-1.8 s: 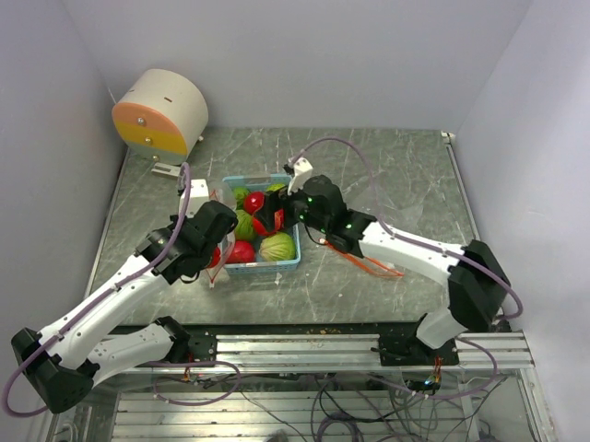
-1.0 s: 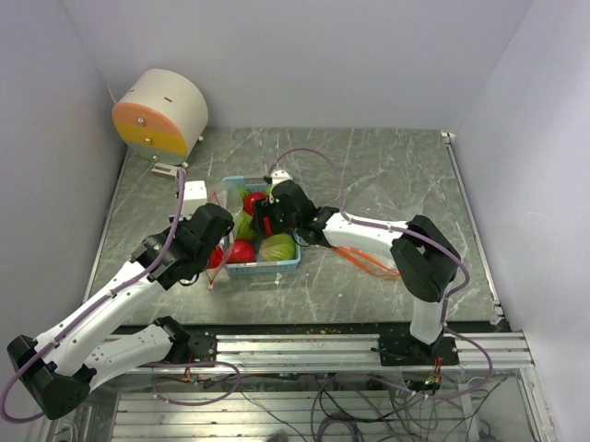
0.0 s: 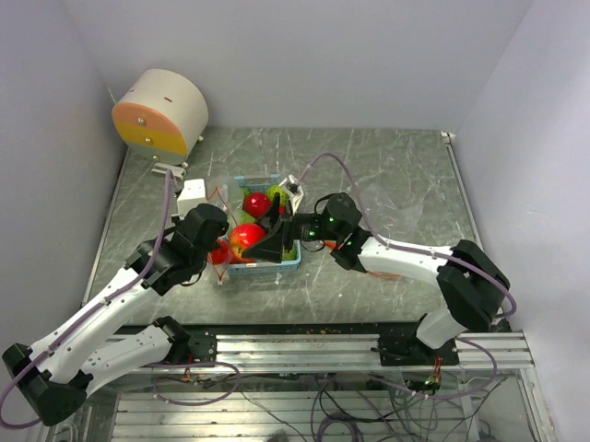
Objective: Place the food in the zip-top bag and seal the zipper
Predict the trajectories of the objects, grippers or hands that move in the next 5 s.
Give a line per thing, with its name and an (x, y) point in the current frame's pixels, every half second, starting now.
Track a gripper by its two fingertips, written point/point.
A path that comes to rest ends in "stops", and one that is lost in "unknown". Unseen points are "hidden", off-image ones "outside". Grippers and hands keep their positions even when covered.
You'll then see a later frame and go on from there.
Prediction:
clear zip-top bag with orange zipper: (219, 232) (221, 235) (224, 236) (226, 239) (228, 241) (227, 242) (225, 243) (231, 236) (231, 227) (220, 214) (208, 242)
orange-red apple: (247, 239) (240, 236) (232, 219) (236, 232) (240, 247) (241, 251) (240, 255) (240, 237) (236, 218) (227, 198) hidden
small orange peach: (218, 252) (214, 256) (217, 261) (218, 263) (217, 264) (215, 264) (215, 265) (219, 254) (223, 241) (226, 226) hidden
robot's left gripper: (204, 229)/(204, 229) (204, 230)/(204, 230) (216, 230)/(216, 230) (220, 239)/(220, 239) (220, 238)/(220, 238) (219, 237)/(219, 237) (220, 236)/(220, 236) (217, 238)/(217, 238) (193, 222)/(193, 222) (188, 224)/(188, 224) (180, 235)/(180, 235)
robot's right gripper: (242, 252)/(242, 234) (232, 251)/(235, 234) (225, 230)/(239, 216) (220, 237)/(245, 217) (242, 228)/(266, 207) (248, 241)/(265, 230) (249, 237)/(252, 235) (247, 211)/(248, 210) (259, 199)/(259, 198) (235, 196)/(236, 195) (245, 220)/(260, 200)

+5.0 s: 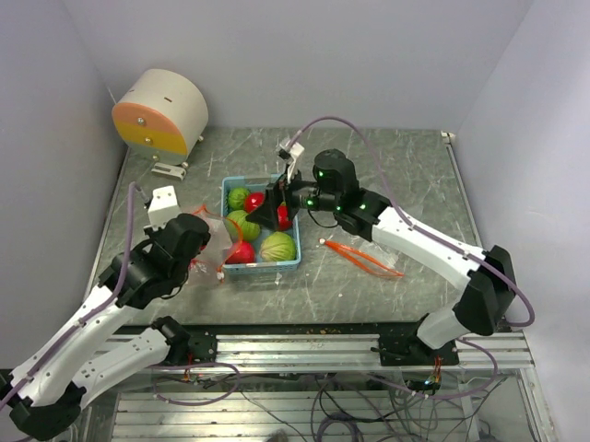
clear zip-top bag with orange zipper: (207, 245) (181, 238) (181, 238) (183, 239) (194, 240) (208, 241) (213, 242) (209, 247) (206, 248) (202, 247) (198, 249)
orange-red apple: hidden (167, 222) (173, 225) (176, 226) (187, 228) (202, 227) (211, 226) (202, 230) (194, 232) (189, 232) (184, 235)
dark red apple: (256, 203) (256, 203) (257, 206) (259, 208) (263, 203) (262, 210) (246, 229) (220, 246) (210, 250) (206, 249) (201, 251)
red and yellow apple: (280, 218) (280, 218) (280, 218) (280, 218) (281, 226) (283, 231) stops
bright red round fruit: (241, 253) (241, 253) (241, 253) (241, 253) (246, 261) (249, 265) stops
small orange peach: hidden hidden hidden hidden hidden hidden (197, 257) hidden (183, 264) (180, 264) (176, 267)
light blue plastic basket: (262, 224) (262, 224) (262, 224) (261, 223) (266, 230) (268, 235) stops
green cabbage: (277, 247) (277, 247) (277, 247) (278, 245) (283, 255) (286, 261) stops
green cabbage: (242, 226) (242, 226) (242, 226) (242, 226) (250, 233) (254, 237) (254, 237) (254, 237) (254, 237) (252, 235) (251, 233)
small green round vegetable: (239, 198) (239, 198) (239, 198) (239, 198) (249, 206) (255, 211) stops
bumpy green custard apple: (277, 194) hidden hidden hidden (287, 208) (284, 208) (281, 207) (281, 207) hidden hidden hidden
robot's left gripper: (179, 235)/(179, 235) (157, 233)/(157, 233) (162, 233)/(162, 233) (162, 234)/(162, 234) (170, 234)/(170, 234) (192, 231)/(192, 231) (199, 230)/(199, 230) (196, 231)/(196, 231) (191, 232)/(191, 232) (180, 230)/(180, 230) (177, 233)/(177, 233)
robot's right gripper: (247, 217)/(263, 197) (256, 215)/(283, 203) (243, 208)/(270, 198) (250, 207)/(264, 202) (261, 209)/(279, 202) (264, 211)/(279, 200) (232, 253)/(240, 235) (222, 237)/(243, 213) (259, 214)/(288, 200) (268, 233)/(294, 223) (269, 227)/(289, 219)

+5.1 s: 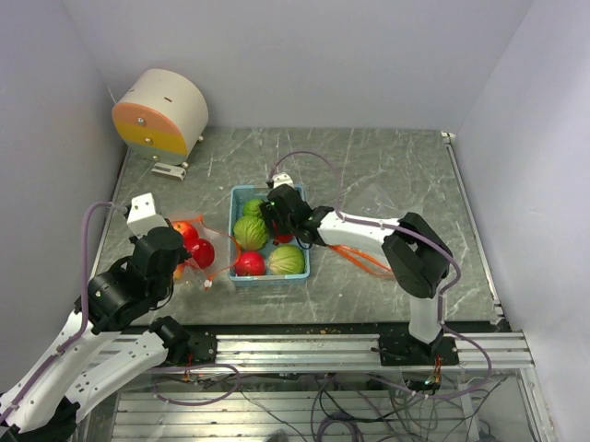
clear zip-top bag with orange zipper: (197, 250) (202, 250) (207, 250) (203, 249) (202, 251) (188, 248) (183, 250) (181, 251) (182, 252) (185, 253) (192, 253)
orange-red apple: (183, 236) (187, 236) (192, 236) (190, 235) (190, 237) (173, 233) (167, 237) (165, 239) (165, 239) (167, 239) (177, 238)
dark red apple: (200, 252) (204, 253) (209, 253) (208, 252) (208, 255) (194, 251) (188, 255) (185, 257) (186, 258) (188, 259) (196, 259)
red and yellow apple: (282, 231) (274, 226) (249, 232) (224, 244) (222, 256) (205, 255) (199, 260) (196, 262) (197, 263) (199, 263) (208, 264)
bright red round fruit: (249, 265) (249, 265) (249, 265) (249, 265) (249, 265) (249, 265) (250, 265) (255, 265) (262, 260) (264, 246) (254, 236)
small orange peach: (174, 268) (178, 268) (185, 267) (187, 267) (184, 269) (166, 267) (160, 269) (158, 271) (158, 271) (160, 272) (170, 270)
robot's left gripper: (176, 233)/(176, 233) (179, 234)/(179, 234) (190, 232)/(190, 232) (192, 233)/(192, 233) (191, 233)/(191, 233) (164, 226)/(164, 226) (159, 230)/(159, 230) (158, 231)/(158, 231) (159, 231)/(159, 231) (161, 232)/(161, 232) (177, 231)/(177, 231)
robot's right gripper: (270, 227)/(289, 220) (268, 208)/(287, 198) (234, 257)/(240, 236) (210, 248)/(228, 221) (231, 231)/(256, 205) (249, 254)/(274, 234) (238, 268)/(261, 250) (237, 269)/(255, 254) (248, 272)/(267, 255) (252, 257)/(267, 244) (241, 232)/(252, 215)

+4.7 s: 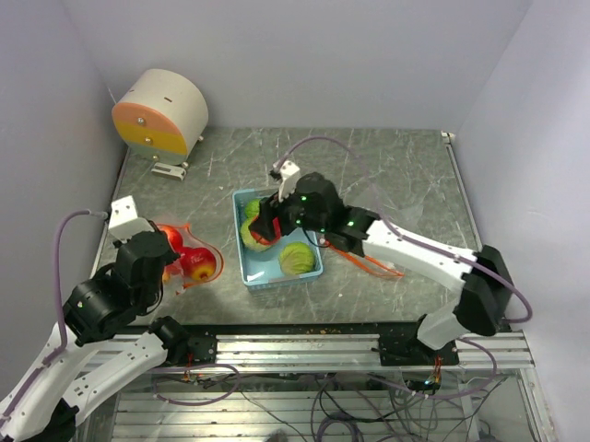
clear zip-top bag with orange zipper: (186, 253) (198, 252) (208, 251) (212, 248) (215, 247) (220, 247) (218, 254) (214, 238) (220, 209) (287, 184) (272, 213)
orange-red apple: (168, 239) (186, 237) (200, 235) (196, 239) (197, 239) hidden (203, 250) (199, 228) (209, 193) (301, 169) (269, 196)
dark red apple: (189, 260) (203, 259) (215, 256) (218, 250) (220, 249) (226, 247) (224, 250) hidden hidden hidden hidden
red and yellow apple: (200, 263) (215, 264) (227, 263) (229, 255) (232, 254) (239, 251) (238, 253) (236, 244) (234, 232) hidden (274, 233)
bright red round fruit: (265, 229) (244, 242) (226, 249) (226, 230) (223, 230) (230, 229) (228, 230) (231, 230) (243, 225) (286, 200) (288, 207)
small orange peach: (161, 273) (178, 269) (190, 266) (188, 270) (193, 271) (203, 266) (207, 277) hidden hidden hidden hidden
robot's left gripper: (164, 232)/(164, 232) (186, 229)/(186, 229) (196, 226)/(196, 226) (202, 226)/(202, 226) (204, 227)/(204, 227) (217, 227)/(217, 227) (214, 247)/(214, 247) (201, 228)/(201, 228) (231, 194)/(231, 194) (289, 170)/(289, 170) (272, 219)/(272, 219)
robot's right gripper: (252, 227)/(268, 214) (228, 255)/(232, 234) (216, 254)/(224, 235) (216, 229)/(231, 215) (209, 229)/(228, 218) (221, 227)/(243, 218) (217, 223)/(239, 214) (217, 229)/(238, 216) (225, 217)/(248, 206) (271, 197)/(299, 187) (284, 194)/(311, 187)

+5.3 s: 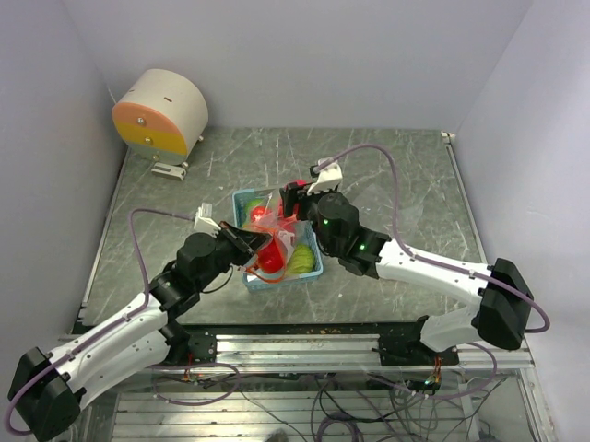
clear zip-top bag with orange zipper: (273, 236) (281, 224) (284, 211) (274, 205) (269, 223) (303, 233) (302, 233) (291, 226) (288, 224) (289, 211) (294, 205)
orange-red apple: (262, 217) (289, 200) (284, 193) (261, 189) (235, 239) hidden hidden (293, 203) (292, 201) (296, 190) (286, 187)
dark red apple: (279, 237) (288, 231) hidden (278, 212) (272, 230) (313, 236) (313, 235) (300, 222) (295, 219) (298, 211) (298, 206)
red and yellow apple: (270, 258) (286, 245) (290, 233) (289, 224) (286, 234) (321, 241) (309, 243) (285, 239) (279, 237) hidden hidden
bright red round fruit: (295, 196) (317, 192) (296, 220) (299, 212) (297, 213) (310, 228) (306, 239) (300, 237) (295, 241) (293, 233) (301, 227)
small orange peach: hidden (267, 207) (267, 222) hidden (254, 240) (291, 232) hidden hidden hidden hidden hidden
robot's left gripper: (269, 235)/(269, 235) (282, 208)/(282, 208) (290, 194)/(290, 194) (287, 195)/(287, 195) (287, 197)/(287, 197) (309, 196)/(309, 196) (284, 211)/(284, 211) (287, 211)/(287, 211) (287, 210)/(287, 210) (280, 208)/(280, 208) (255, 192)/(280, 185)
robot's right gripper: (284, 188)/(309, 183) (304, 191)/(328, 181) (282, 227)/(300, 210) (289, 205)/(311, 195) (279, 205)/(301, 198) (293, 186)/(318, 180) (285, 197)/(312, 190) (299, 212)/(324, 202) (306, 223)/(329, 217) (312, 210)/(314, 210) (303, 180)/(305, 179)

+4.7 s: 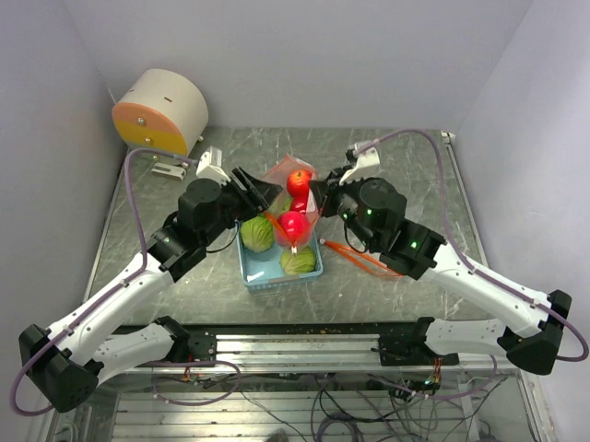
clear zip-top bag with orange zipper: (290, 203) (291, 201) (272, 184) (271, 184) (270, 184) (269, 188) (269, 191) (272, 206) (275, 221) (273, 226) (271, 227)
orange-red apple: (300, 183) (279, 185) (275, 173) (270, 173) (266, 173) (267, 175) (271, 177) (269, 211) (267, 247) (264, 250) (261, 247)
dark red apple: (301, 206) (294, 203) (283, 193) (282, 191) (281, 190) (279, 192) (279, 193) (279, 216) (279, 240) (277, 243) (281, 240)
red and yellow apple: hidden hidden (288, 212) hidden hidden hidden (291, 208) (287, 227) (283, 246) stops
bright red round fruit: (292, 227) (299, 223) (279, 207) (280, 205) (281, 204) (278, 201) (274, 195) (274, 205) (274, 215) stops
small orange peach: hidden hidden hidden hidden hidden hidden (292, 223) (277, 243) (262, 264) (258, 266) (256, 267)
robot's left gripper: (266, 194)/(280, 187) (249, 198)/(273, 200) (252, 221)/(274, 225) (271, 230)/(294, 232) (290, 223)/(317, 227) (284, 221)/(296, 221) (282, 218)/(282, 218) (262, 230)/(262, 230) (265, 239)/(265, 239) (254, 240)/(254, 240) (240, 229)/(260, 246)
robot's right gripper: (310, 181)/(311, 181) (303, 168)/(304, 168) (285, 154)/(286, 155) (280, 156)/(281, 156) (278, 156)/(279, 156) (274, 159)/(276, 159) (277, 163)/(278, 163) (291, 188)/(300, 186) (288, 226)/(299, 192) (268, 248)/(262, 224) (260, 229)/(260, 227)

